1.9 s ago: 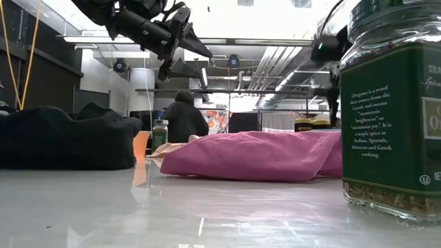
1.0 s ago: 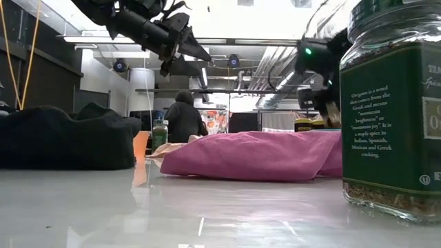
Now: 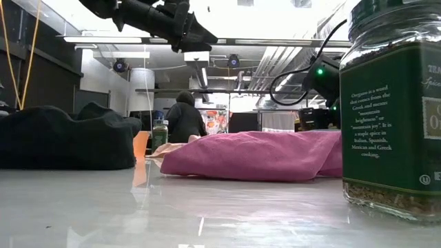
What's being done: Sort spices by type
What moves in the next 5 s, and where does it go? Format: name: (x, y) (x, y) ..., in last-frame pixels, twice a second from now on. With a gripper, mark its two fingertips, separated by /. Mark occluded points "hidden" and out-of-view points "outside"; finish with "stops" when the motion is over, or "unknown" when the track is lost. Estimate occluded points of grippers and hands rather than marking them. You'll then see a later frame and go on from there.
robot's left gripper: (212, 49)/(217, 42) (212, 49)/(217, 42) (212, 49)/(217, 41) (211, 49)/(217, 41) (208, 56)/(218, 40) (199, 75)/(211, 58) (195, 82)/(208, 65) (198, 78)/(208, 57) (123, 67)/(105, 29) outside outside
robot's right gripper: (320, 129)/(334, 127) (308, 133)/(331, 131) (305, 120)/(327, 118) (309, 98)/(329, 100) (305, 82)/(323, 88) (304, 108)/(319, 113) (314, 127)/(329, 129) (307, 108)/(321, 112) (317, 41)/(330, 52) (339, 21)/(350, 36) (334, 16)/(345, 32)

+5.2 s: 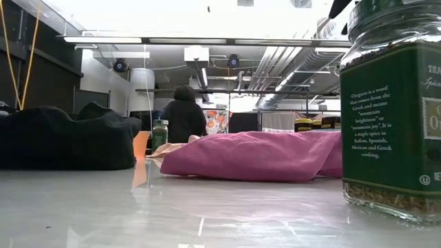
small brown spice jar: hidden hidden (79, 25) (132, 99) hidden hidden hidden hidden hidden hidden hidden
robot's left gripper: outside outside (109, 25)/(109, 25) (143, 93)/(143, 93) (126, 123)/(126, 123) (115, 124)/(114, 124) (117, 122)/(113, 124) (150, 76)/(156, 66) (162, 49)/(167, 38) stops
robot's right gripper: (331, 19)/(342, 34) (330, 21)/(341, 35) (326, 23)/(337, 35) (317, 37)/(332, 45) (318, 46)/(334, 52) (319, 49)/(334, 54) (320, 50)/(334, 55) (332, 98)/(350, 111) (327, 138)/(347, 140) (321, 152)/(341, 151) (326, 152)/(335, 152)

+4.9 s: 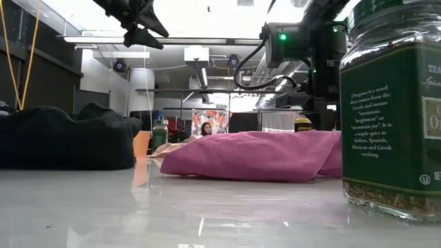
orange spice packet: hidden hidden hidden (331, 124) (290, 80) (249, 36) (214, 38) (184, 71) (137, 115) hidden hidden
robot's left gripper: (163, 48)/(168, 38) (164, 47)/(169, 37) (164, 47)/(169, 37) (166, 47)/(171, 36) (217, 23)/(212, 16) (229, 8)/(222, 0) (235, 18)/(230, 11) (202, 58)/(201, 58) (140, 114)/(140, 114) (109, 130)/(109, 130) (113, 130)/(110, 134)
robot's right gripper: (328, 152)/(339, 151) (324, 152)/(337, 151) (326, 163)/(346, 161) (326, 120)/(327, 121) outside outside outside outside/(246, 3) (263, 10)/(268, 22) stops

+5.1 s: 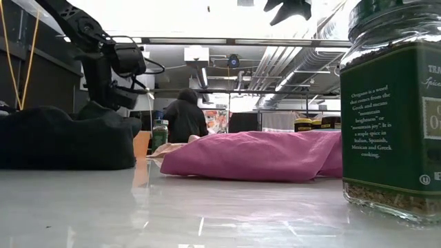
green-labelled glass spice jar: (160, 136) (160, 136) (160, 136) (160, 136) (159, 137) (159, 137) (167, 129) (195, 55) (215, 17) (229, 6) (238, 2)
robot's left gripper: (113, 129)/(109, 135) (133, 91)/(135, 95) (160, 103)/(168, 100) (162, 113)/(163, 112) (159, 123)/(156, 123) (158, 134)/(154, 135) (163, 135)/(161, 135) (197, 58)/(196, 55) (217, 14)/(217, 11) (218, 5)/(218, 1) (231, 8)/(230, 4)
robot's right gripper: (265, 13)/(270, 24) (264, 16)/(270, 27) (263, 16)/(269, 27) (263, 16)/(269, 27) (263, 16)/(269, 27) (264, 16)/(269, 27) (266, 18)/(271, 29) (249, 33)/(255, 44) (244, 3)/(243, 10) outside/(244, 3) outside/(234, 3)

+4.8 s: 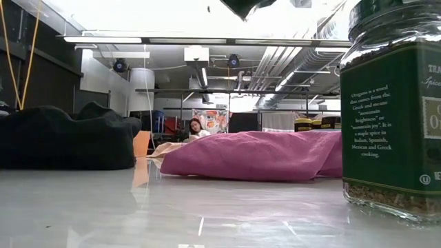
green-labelled glass spice jar: (236, 1) (240, 2) (244, 2) (257, 3) hidden hidden hidden hidden hidden hidden hidden
robot's left gripper: outside (236, 10)/(235, 7) (238, 5)/(237, 2) (235, 9)/(233, 5) (210, 50)/(209, 39) (221, 35)/(225, 14) (302, 30)/(309, 8) (367, 26)/(378, 6) (376, 48)/(376, 48) (381, 53)/(381, 53) (370, 74)/(370, 74)
robot's right gripper: (236, 7)/(236, 11) (236, 3)/(238, 10) (242, 16)/(243, 21) (249, 20)/(250, 23) (322, 32)/(323, 41) (350, 29)/(349, 54) outside/(435, 60) outside outside outside outside/(426, 106)

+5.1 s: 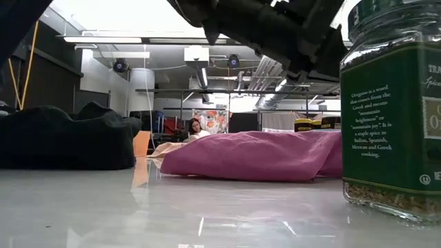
robot's left gripper: (367, 83)/(367, 83) (369, 84)/(369, 84) (358, 100)/(358, 100) (359, 100)/(359, 100) (344, 103)/(344, 103) (256, 96)/(256, 96) (211, 83)/(211, 83) (213, 71)/(213, 71) (189, 50)/(189, 50) (175, 50)/(175, 50) (170, 43)/(170, 43)
robot's right gripper: outside/(430, 110) outside/(422, 119) outside/(419, 122) (416, 124)/(396, 128) outside/(424, 139) outside (440, 119)/(440, 119) (415, 119)/(415, 119) outside outside outside/(321, 5)

